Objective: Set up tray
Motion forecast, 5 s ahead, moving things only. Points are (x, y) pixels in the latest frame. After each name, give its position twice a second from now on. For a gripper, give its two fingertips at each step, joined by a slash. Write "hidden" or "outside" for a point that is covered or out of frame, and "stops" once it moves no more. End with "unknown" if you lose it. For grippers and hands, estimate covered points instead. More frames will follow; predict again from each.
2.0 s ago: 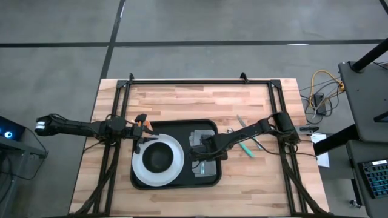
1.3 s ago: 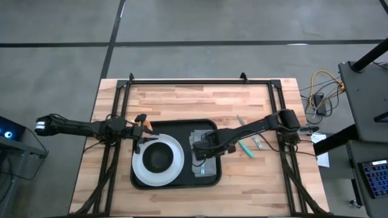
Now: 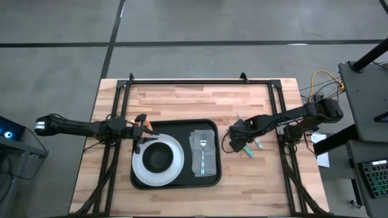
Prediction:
spoon with teal handle: (241, 143) (241, 143) (240, 143) (237, 143) (233, 142) (221, 146) (208, 151) (202, 153) (199, 155) stops
robot's right gripper: (240, 143)/(244, 140) (237, 143)/(241, 140) (238, 146)/(241, 143) (238, 145)/(239, 144) (233, 143)/(234, 143) (221, 145)/(221, 145) (206, 150)/(207, 150) (198, 153)/(199, 153) stops

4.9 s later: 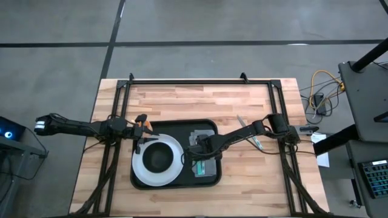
robot's right gripper: (198, 156)/(199, 156) (195, 155)/(198, 155) (194, 155)/(198, 155) (195, 153)/(199, 153) (198, 151)/(202, 150) (214, 145)/(218, 143) (232, 143)/(236, 141) (244, 138)/(247, 136) (252, 136)/(255, 134) (253, 138)/(256, 136) (254, 138)/(255, 137)

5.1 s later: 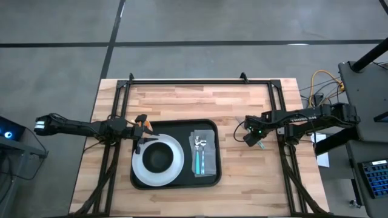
table knife: (250, 133) (248, 131) (244, 130) (233, 136) (221, 142) (210, 147) (210, 151) stops
robot's right gripper: (254, 138)/(255, 138) (250, 136)/(251, 136) (245, 136)/(246, 136) (237, 144)/(237, 144) (220, 149)/(221, 150) (209, 156)/(209, 156) (209, 159)/(210, 159) stops

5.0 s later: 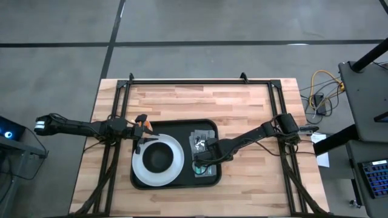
robot's right gripper: (208, 159)/(211, 159) (206, 149)/(209, 148) (205, 142)/(206, 140) (209, 125)/(211, 122) (229, 105)/(231, 104) (252, 97)/(254, 96) (230, 104)/(231, 102) (231, 118)/(231, 115) (239, 119)/(239, 117) (240, 121)/(240, 118) (242, 124)/(242, 122)

